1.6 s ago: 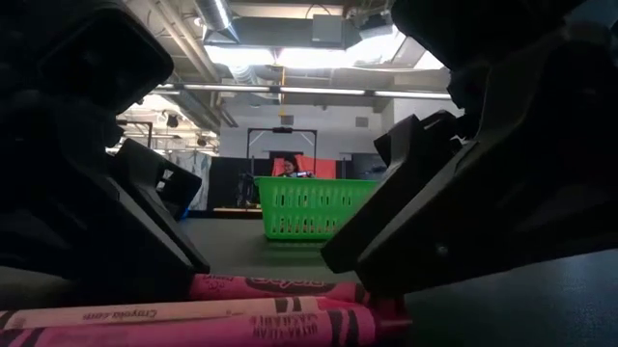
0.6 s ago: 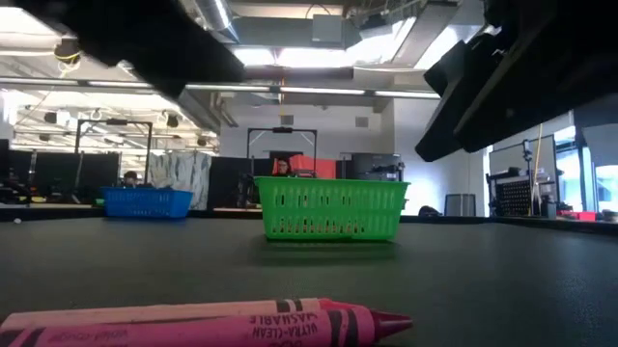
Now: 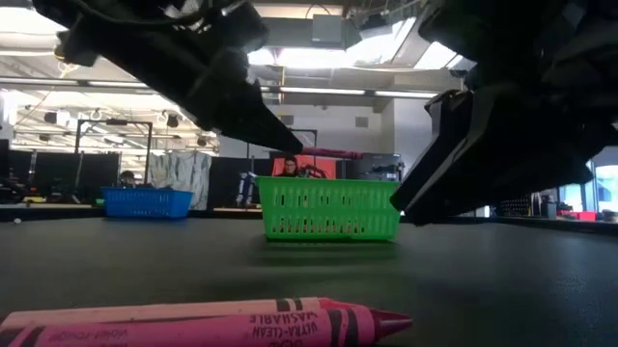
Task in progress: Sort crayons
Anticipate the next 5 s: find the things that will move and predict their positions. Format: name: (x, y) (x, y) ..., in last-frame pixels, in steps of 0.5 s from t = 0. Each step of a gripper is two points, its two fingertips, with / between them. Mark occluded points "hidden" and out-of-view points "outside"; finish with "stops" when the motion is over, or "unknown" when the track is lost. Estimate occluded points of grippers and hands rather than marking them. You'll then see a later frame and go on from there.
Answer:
light pink crayon: (180, 316) (180, 316) (180, 316) (180, 316) (180, 316) (169, 315) (160, 313) (156, 311) (154, 310) (182, 307) (238, 297)
left gripper: (296, 151)/(301, 147) (265, 124)/(259, 133) (233, 97)/(216, 120) (201, 69)/(174, 106) (19, 231)/(97, 247) (43, 272)/(93, 272) (66, 305)/(92, 290) (42, 217)/(100, 209) (22, 238)/(78, 230) (54, 305)/(90, 286) (114, 299)/(151, 271)
right gripper: (410, 219)/(394, 203) (385, 200)/(372, 186) (360, 181)/(351, 169) (334, 162)/(329, 152) (319, 173)/(312, 162) (325, 192)/(318, 181) (330, 208)/(323, 198) stops

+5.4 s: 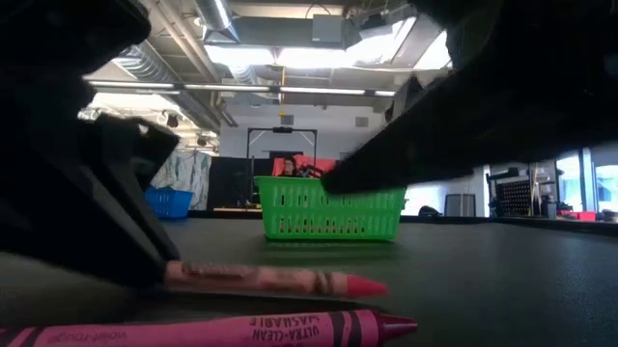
light pink crayon: (268, 280) (237, 86) hidden hidden hidden hidden hidden hidden hidden hidden hidden
magenta crayon: (205, 334) (205, 334) (205, 334) (205, 334) (205, 334) (205, 334) (205, 334) (205, 334) (204, 333) (202, 332) (204, 309)
left gripper: (154, 282)/(177, 261) (181, 85)/(187, 80) (156, 113)/(162, 111) (142, 145)/(148, 144) (146, 160)/(151, 159) (176, 161)/(181, 159) (202, 136)/(209, 131) (179, 115)/(187, 109) (129, 119)/(140, 118) (83, 126)/(99, 134) (46, 131)/(66, 147)
right gripper: (328, 189)/(323, 180) (357, 140)/(346, 123) (345, 181)/(336, 165) (336, 211)/(329, 195) (333, 222)/(326, 207) (332, 228)/(325, 212) (319, 212)/(312, 201) (293, 128)/(286, 152) (282, 138)/(272, 166) (282, 244)/(268, 240) (290, 306)/(273, 281)

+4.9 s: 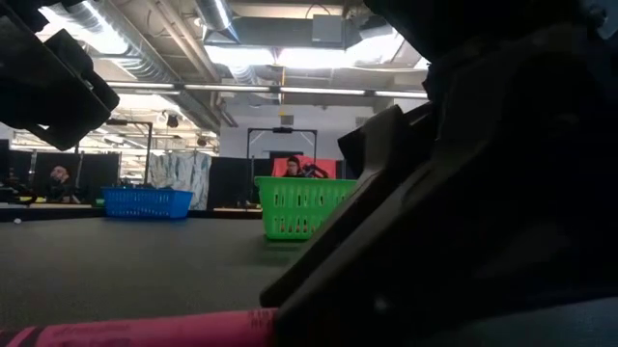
magenta crayon: (201, 331) (217, 222) (286, 131) (305, 139) hidden hidden hidden hidden hidden hidden hidden
right gripper: (282, 328)/(265, 299) (321, 221)/(309, 208) (339, 128)/(331, 122) (334, 135)/(329, 131) (320, 141)/(315, 136) (305, 113)/(300, 106) (291, 85)/(286, 75) (294, 96)/(288, 85) (294, 96)/(288, 86) (290, 92)/(285, 81) (275, 69)/(269, 59)

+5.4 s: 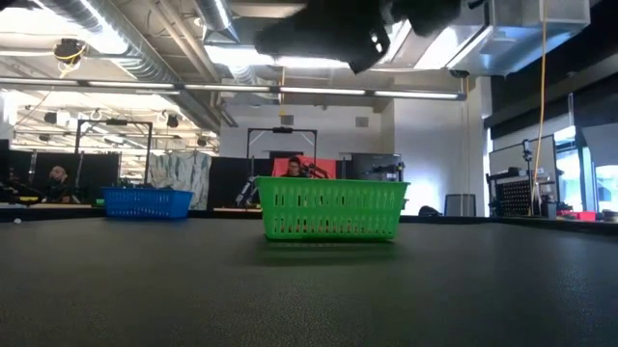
dark red crayon: hidden hidden hidden hidden hidden (288, 110) (308, 152) hidden hidden hidden hidden
left gripper: outside outside outside outside outside (0, 46)/(14, 53) (12, 46)/(30, 51) outside outside outside outside
right gripper: (263, 50)/(257, 40) (270, 31)/(250, 18) (274, 41)/(243, 20) (273, 27)/(258, 21) (279, 68)/(270, 65) (285, 125)/(280, 120) (315, 175)/(308, 170) (324, 170)/(317, 164) (326, 150)/(321, 143) (331, 148)/(326, 134) (333, 149)/(329, 132)

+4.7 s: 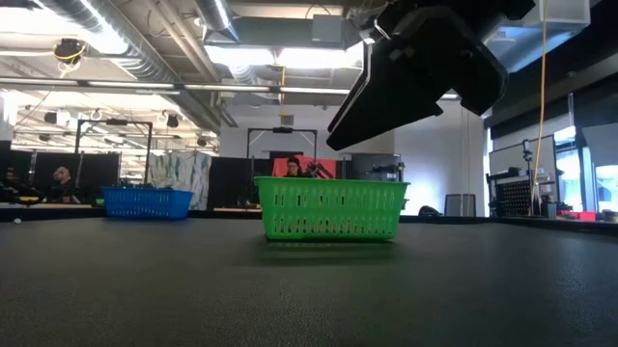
peach crayon: hidden hidden hidden hidden (48, 89) (172, 126) (172, 144) (170, 147) (166, 173) hidden hidden
green plastic basket: (331, 208) (331, 208) (331, 208) (331, 208) (331, 208) (331, 206) (341, 183) (327, 207) stops
left gripper: outside outside outside outside (53, 88)/(63, 84) (178, 127)/(183, 124) (176, 144)/(181, 142) (173, 147)/(178, 146) (168, 173)/(174, 171) (162, 179)/(169, 180) (141, 140)/(164, 144)
right gripper: (332, 147)/(328, 130) (334, 150)/(329, 134) (334, 151)/(329, 134) (334, 151)/(329, 135) (363, 166)/(354, 147) (399, 201)/(391, 181) (395, 223)/(402, 186) (359, 173)/(354, 162) (354, 155)/(351, 144) (354, 156)/(351, 146) (358, 128)/(353, 119)

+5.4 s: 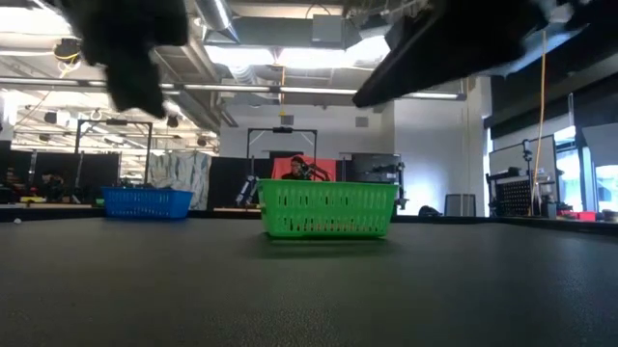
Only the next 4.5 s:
left gripper: (124, 109)/(160, 115) (0, 60)/(13, 60) outside outside outside outside outside outside outside outside
right gripper: (360, 105)/(354, 98) (369, 64)/(362, 55) (380, 49)/(373, 38) (382, 54)/(376, 41) stops

